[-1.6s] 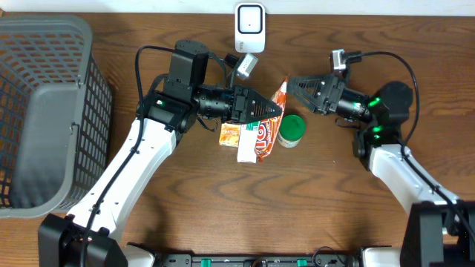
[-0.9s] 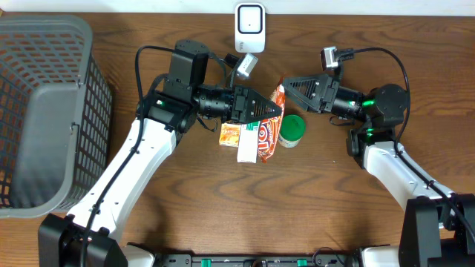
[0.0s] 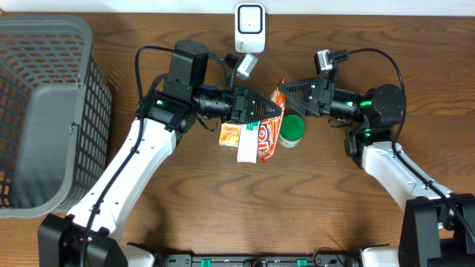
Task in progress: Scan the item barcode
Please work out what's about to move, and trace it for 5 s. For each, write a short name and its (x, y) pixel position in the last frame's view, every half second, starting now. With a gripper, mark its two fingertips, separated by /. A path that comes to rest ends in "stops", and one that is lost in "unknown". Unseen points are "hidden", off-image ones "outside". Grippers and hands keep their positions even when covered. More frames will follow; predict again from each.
orange candy bar: (272, 121) (271, 120) (272, 119) (282, 134) (293, 156) stops
robot's left gripper: (277, 113)/(280, 112) (277, 113)/(280, 112) (276, 112)/(280, 111) (276, 110)/(281, 109) (277, 108)/(283, 107) (272, 96)/(286, 100) (181, 83)/(218, 81) (80, 82)/(130, 69) (85, 91)/(135, 79) (91, 90)/(139, 78) (91, 94)/(139, 82)
robot's right gripper: (280, 88)/(275, 93) (274, 91)/(272, 95) (274, 92)/(273, 93) (281, 93)/(280, 96) (283, 95)/(282, 99) (324, 86)/(318, 92) (363, 99)/(360, 88) (400, 61)/(386, 71) (443, 19)/(456, 54) (393, 50)/(422, 71) (350, 74)/(388, 91)

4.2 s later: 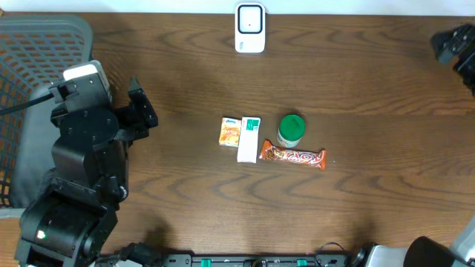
orange candy bar: (293, 156) (293, 156) (293, 156) (293, 156) (293, 156) (291, 159) (289, 164) (286, 168) (275, 168) (264, 168) (256, 152)
white jar with green lid: (291, 131) (291, 131) (291, 131) (291, 131) (291, 131) (290, 130) (289, 129) (288, 128) (295, 130) (303, 131) (308, 133)
robot's right gripper: (435, 39)/(466, 65) (368, 57)/(399, 74) (343, 83)/(383, 98) (300, 139)/(338, 133) (290, 168)/(321, 151) (279, 163)/(305, 142) (277, 169)/(301, 150) (277, 168)/(286, 162) (273, 185)/(277, 182) (252, 181)/(254, 181) (253, 146)/(253, 146)

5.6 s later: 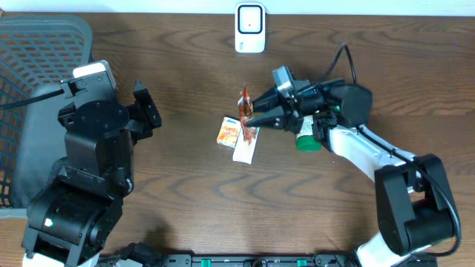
orange candy bar: (246, 114) (241, 128) (236, 137) (231, 147) (212, 149) (212, 149) (212, 149) (212, 150) (212, 152) (217, 150) (239, 127)
white box with green label: (247, 140) (247, 140) (247, 139) (247, 138) (246, 136) (246, 136) (248, 133) (250, 128) (252, 123) stops
robot's right gripper: (246, 123)/(244, 116) (239, 127)/(237, 125) (240, 140)/(241, 143) (240, 138)/(244, 150) (243, 120)/(250, 142) (216, 150)/(232, 155) (206, 150)/(230, 158) (201, 142)/(218, 151) (209, 149)/(210, 150) (212, 151)/(214, 152) (235, 120)/(236, 121)

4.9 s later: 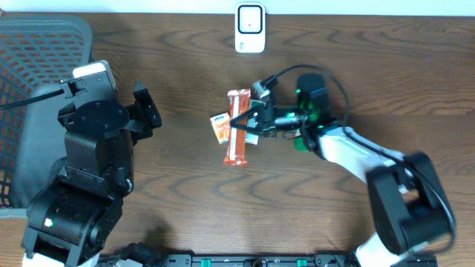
orange candy bar: (237, 127) (243, 127) (251, 118) (266, 89) (277, 54) (269, 26) (262, 14) (259, 23) (257, 32) hidden hidden
robot's right gripper: (233, 123)/(233, 124) (239, 124)/(239, 124) (240, 117)/(240, 117) (262, 95)/(264, 95) (280, 41)/(283, 40) (267, 8)/(269, 7) (250, 15)/(251, 13) (238, 18)/(238, 16) (253, 26)/(254, 23) (364, 46)/(365, 44) (448, 108)/(451, 108)

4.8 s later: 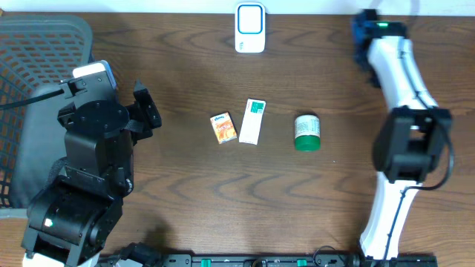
robot's right gripper: (416, 83)/(419, 82) outside outside (438, 76)/outside (298, 86)/(335, 93) (269, 128)/(303, 130) (280, 131)/(317, 129) (292, 142)/(322, 129) (301, 135)/(328, 128) (302, 141)/(330, 140) (293, 135)/(320, 145)

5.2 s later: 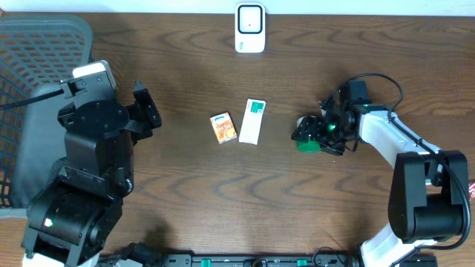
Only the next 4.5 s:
white jar with green lid: (309, 134) (307, 133) (298, 140) (295, 125) (287, 113) (277, 106) (258, 133) (243, 162) stops
robot's right gripper: (293, 137)/(316, 146) (295, 136)/(311, 143) (288, 144)/(301, 149) (289, 127)/(291, 132) (287, 115)/(286, 109) (274, 113)/(272, 104) (275, 102)/(272, 98) (281, 98)/(277, 103) (251, 120)/(251, 125) (252, 154)/(274, 153)

